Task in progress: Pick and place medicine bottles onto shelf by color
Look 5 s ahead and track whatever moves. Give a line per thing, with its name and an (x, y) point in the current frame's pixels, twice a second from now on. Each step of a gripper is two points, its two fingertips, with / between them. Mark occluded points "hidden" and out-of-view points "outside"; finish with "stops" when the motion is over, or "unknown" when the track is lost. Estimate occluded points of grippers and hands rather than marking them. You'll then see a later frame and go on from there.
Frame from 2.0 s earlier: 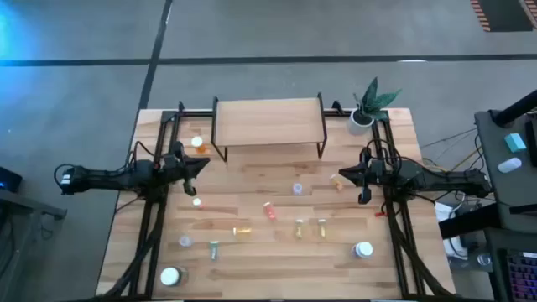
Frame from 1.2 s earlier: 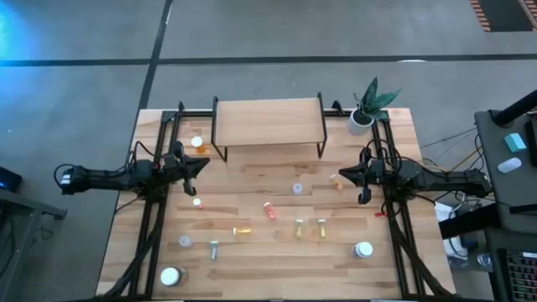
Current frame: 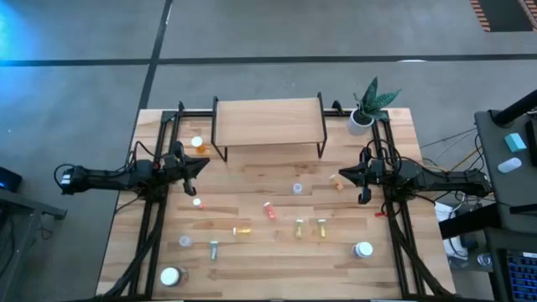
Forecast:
robot's left gripper: (213, 162)/(213, 162) (213, 162)/(213, 162) (213, 162)/(213, 162) (213, 162)/(213, 162) (213, 162)/(213, 162) (212, 160)/(212, 160) (204, 163)/(205, 168) (195, 176)/(200, 187) (189, 190)/(194, 200) (196, 195)/(199, 208) (195, 197)/(198, 210)

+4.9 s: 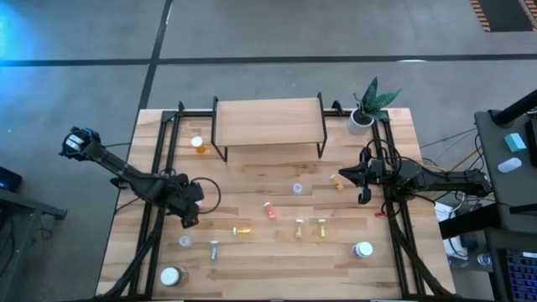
small bottle of red pills: (198, 204) (198, 204) (198, 204) (201, 201) (207, 195) (214, 189) (222, 174) (226, 146) (228, 119) hidden hidden
robot's left gripper: (195, 197)/(198, 210) (195, 197)/(199, 210) (197, 200)/(200, 209) (197, 201)/(199, 207) (199, 202)/(200, 207) (209, 197)/(211, 202) (223, 169)/(225, 174) (224, 140)/(226, 145) (228, 114)/(231, 119) (227, 99)/(230, 104) (226, 101)/(229, 105)

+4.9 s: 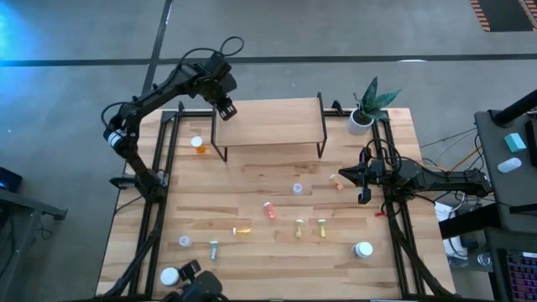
robot's left gripper: (226, 101)/(229, 105) (224, 103)/(227, 108) (224, 102)/(228, 109) (220, 100)/(225, 108) (211, 104)/(217, 111) (227, 121)/(230, 129) (239, 127)/(242, 136) (236, 136)/(237, 147) (234, 145)/(234, 156) (237, 143)/(238, 154) (237, 141)/(239, 152)
robot's right gripper: (337, 174)/(337, 174) (337, 174)/(337, 174) (337, 174)/(337, 174) (337, 174)/(337, 174) (337, 174)/(337, 174) (337, 174)/(337, 174) (337, 174)/(337, 174) (337, 171)/(337, 171) (339, 165)/(339, 163) (331, 174)/(333, 165) (321, 183)/(322, 170)

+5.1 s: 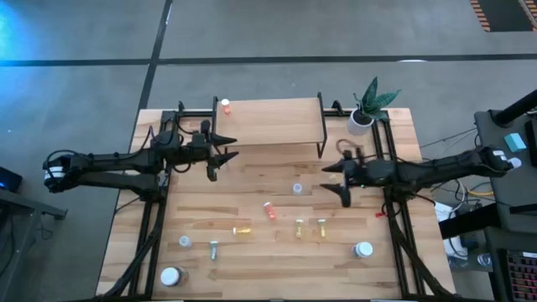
small translucent white bottle: (297, 189) (297, 189) (297, 189) (297, 189) (296, 189) (294, 178) (296, 145) (304, 110) (308, 97) (297, 97) (302, 98)
robot's right gripper: (318, 186)/(319, 173) (302, 197)/(303, 184) (297, 197)/(299, 185) (294, 196)/(296, 185) (293, 193)/(295, 187) (289, 186)/(290, 179) (292, 145)/(295, 138) (299, 107)/(305, 101) (306, 96)/(311, 91) (291, 98)/(297, 93) (299, 98)/(305, 94)

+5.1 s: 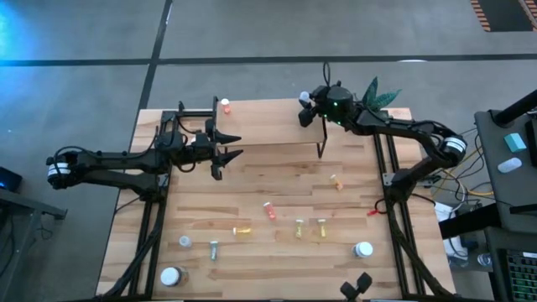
robot's right gripper: (300, 99)/(306, 95) (299, 102)/(305, 98) (298, 103)/(306, 97) (301, 100)/(311, 92) (311, 130)/(317, 120) (323, 162)/(329, 152) (326, 174)/(333, 164) (329, 176)/(336, 167) (331, 173)/(339, 164) (334, 177)/(342, 169) (331, 180)/(338, 172)

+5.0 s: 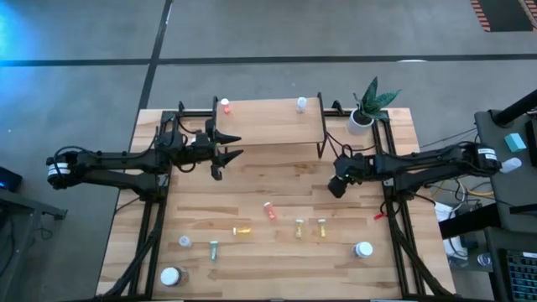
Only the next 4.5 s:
small bottle of orange pills: (336, 182) hidden hidden hidden hidden (305, 170) (304, 142) (302, 125) (297, 122) (297, 116)
robot's right gripper: (331, 180)/(338, 172) (330, 184)/(337, 176) (332, 184)/(337, 178) (333, 184)/(336, 180) (325, 183)/(327, 179) (298, 175)/(299, 170) (295, 143)/(297, 138) (298, 127)/(300, 122) (291, 123)/(294, 119) (297, 114)/(301, 110)

